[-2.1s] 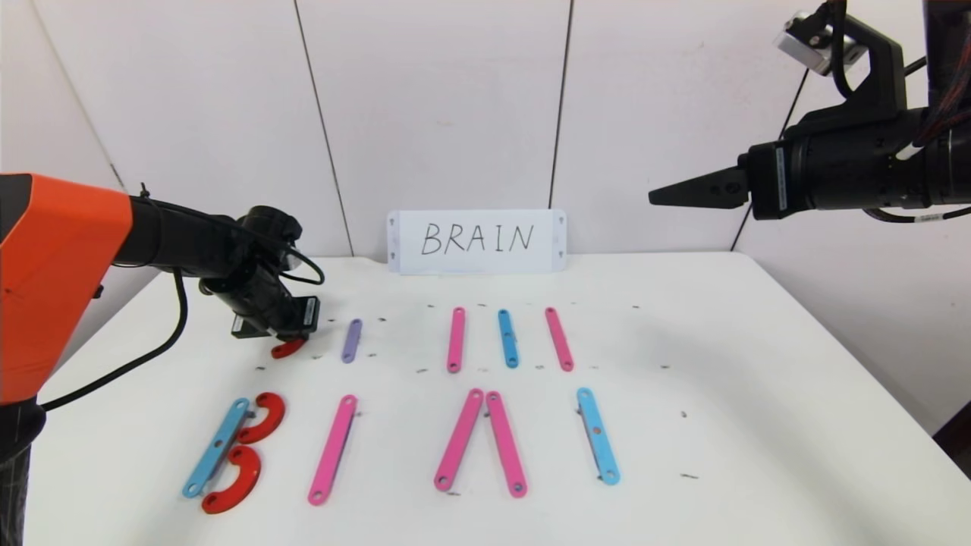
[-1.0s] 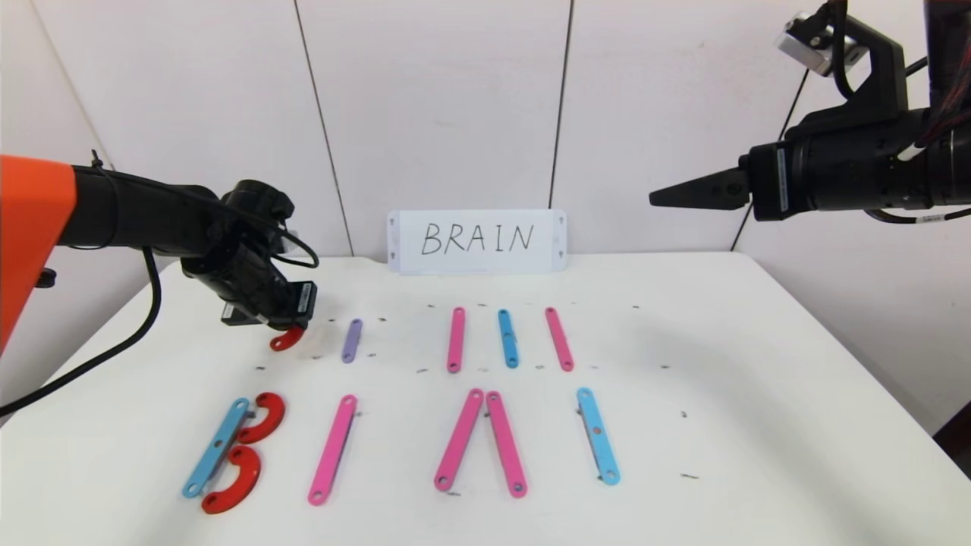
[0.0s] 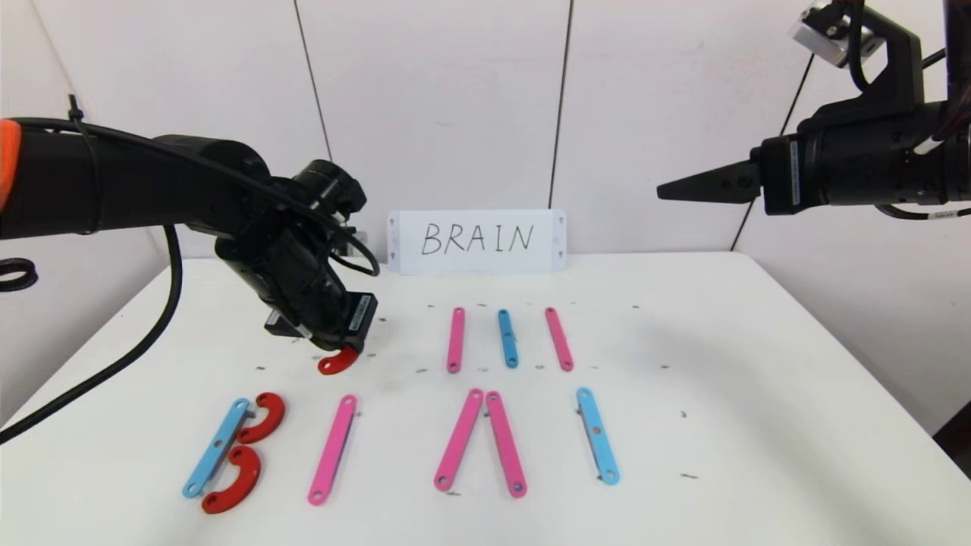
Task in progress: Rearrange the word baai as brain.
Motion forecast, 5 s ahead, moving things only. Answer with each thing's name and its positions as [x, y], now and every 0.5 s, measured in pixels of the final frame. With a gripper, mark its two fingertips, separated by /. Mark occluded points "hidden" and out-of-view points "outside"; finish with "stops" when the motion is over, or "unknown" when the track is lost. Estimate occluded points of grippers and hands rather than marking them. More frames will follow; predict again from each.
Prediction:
red curved piece: [341, 350] [354, 375] [367, 400] [372, 411] stops
robot's left gripper: [345, 344]/[356, 345] [365, 380]/[376, 381] [375, 399]/[386, 399] [376, 405]/[387, 406] [375, 408]/[386, 409] [355, 404]/[404, 406] [344, 386]/[418, 388] [315, 329]/[398, 331] [293, 286]/[378, 291] [284, 274]/[361, 272] [292, 299]/[360, 296]

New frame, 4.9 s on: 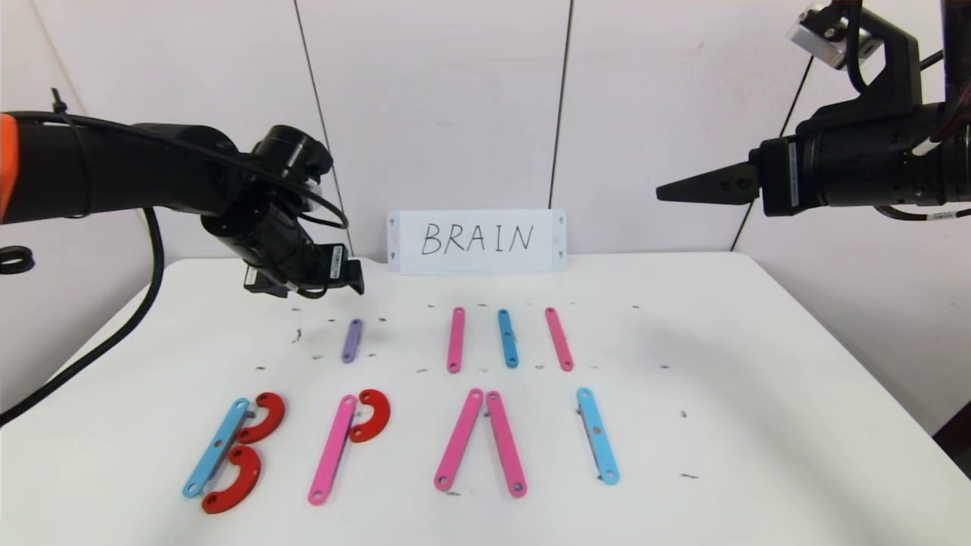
purple strip: [352, 340] [352, 340] [352, 340] [352, 340] [345, 341] [337, 330] [332, 309] [333, 311] [340, 344] [341, 410] [348, 434]
robot's left gripper: [288, 289]/[358, 285] [303, 320]/[367, 317] [311, 333]/[372, 329] [317, 338]/[369, 335] [338, 338]/[349, 337] [337, 332]/[345, 332] [328, 301]/[337, 300] [330, 289]/[341, 287] [334, 335]/[346, 332] [335, 402]/[347, 398] [344, 428]/[355, 424]

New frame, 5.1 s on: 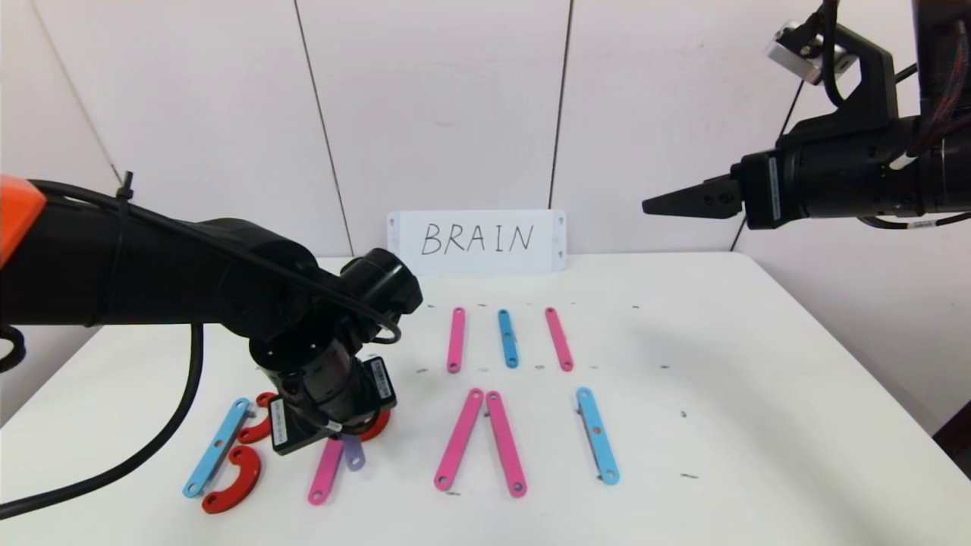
purple strip: [349, 437] [360, 448] [361, 461] [360, 472] [364, 479] stops
robot's left gripper: [345, 429]/[356, 425] [357, 440]/[368, 435] [357, 454]/[367, 449] [354, 464]/[365, 459] [351, 466]/[366, 459] [324, 470]/[394, 438] [302, 432]/[392, 405] [270, 330]/[360, 312] [246, 248]/[326, 232] [224, 208]/[286, 193] [215, 226]/[259, 216]
robot's right gripper: [654, 201]/[712, 185] [653, 202]/[711, 186] [655, 200]/[713, 184] [656, 198]/[714, 183] [656, 199]/[714, 183] [655, 200]/[713, 184] [655, 200]/[713, 184] [646, 208]/[703, 189] [646, 210]/[702, 190] [638, 217]/[693, 193] [609, 219]/[662, 197]

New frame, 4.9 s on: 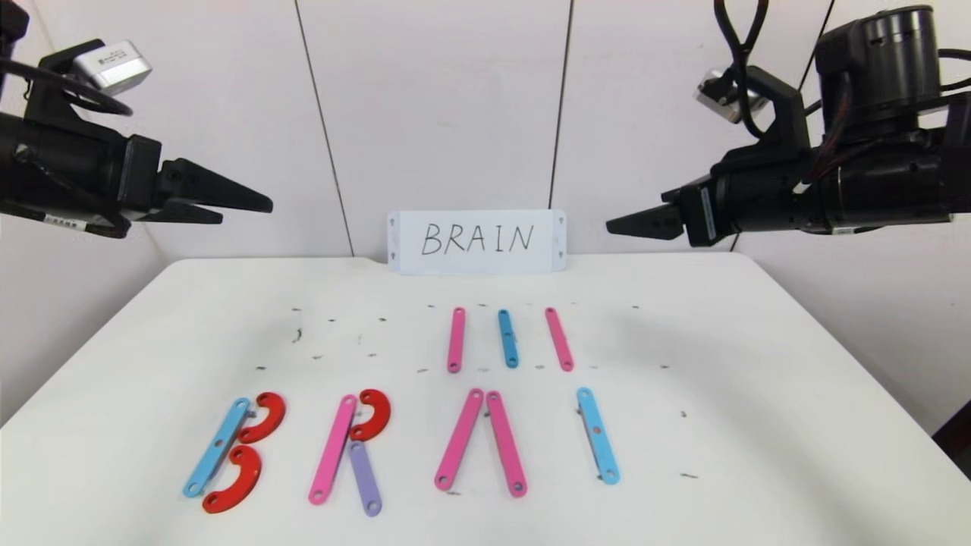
pink strip: [457, 340] [457, 340] [457, 340] [457, 340] [457, 340] [457, 340] [457, 340] [457, 340] [458, 337] [467, 319] [511, 255]
robot's right gripper: [617, 221]/[670, 197] [600, 227]/[653, 205] [567, 178]/[633, 171] [497, 207]/[563, 199] [449, 269]/[511, 257] [439, 302]/[496, 290] [433, 329]/[488, 315] [441, 336]/[480, 325] [456, 331]/[464, 329] [458, 316]/[466, 314] [506, 238]/[515, 237]

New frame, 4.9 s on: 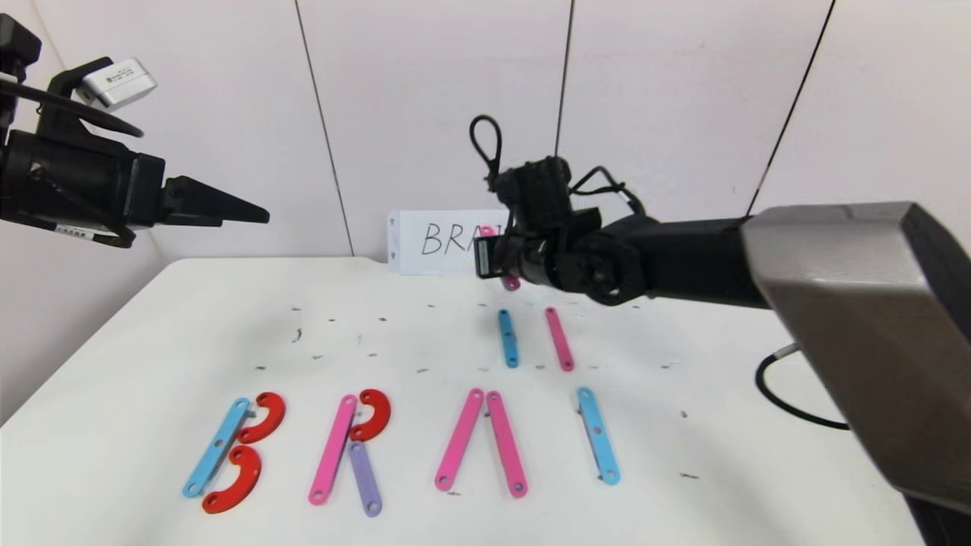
pink strip: [499, 258] [586, 244] [646, 315] [662, 373] [667, 396] [672, 418] [671, 426] stops
robot's right gripper: [496, 249]/[504, 248] [580, 234]/[590, 234] [640, 307]/[650, 306] [649, 362]/[659, 362] [658, 393]/[668, 393] [660, 403]/[671, 403] [655, 405]/[676, 404] [632, 400]/[698, 398] [634, 336]/[708, 337] [625, 235]/[703, 236] [546, 212]/[617, 211]

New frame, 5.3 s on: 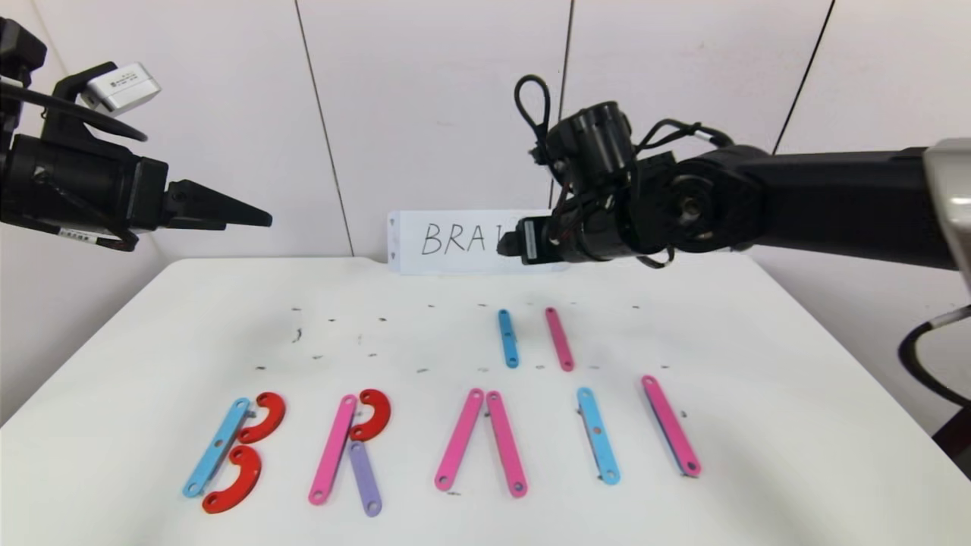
blue strip: [508, 338] [508, 338] [508, 338] [508, 338] [505, 338] [505, 339] [513, 307] [564, 248] [646, 249] [698, 340] [715, 397]
robot's right gripper: [507, 247]/[572, 242] [489, 302]/[549, 292] [480, 327]/[538, 316] [483, 340]/[532, 330] [503, 338]/[513, 336] [504, 338]/[512, 336] [510, 310]/[518, 309] [560, 232]/[569, 231] [646, 245]/[654, 242] [698, 338]/[705, 334] [713, 394]/[719, 389]

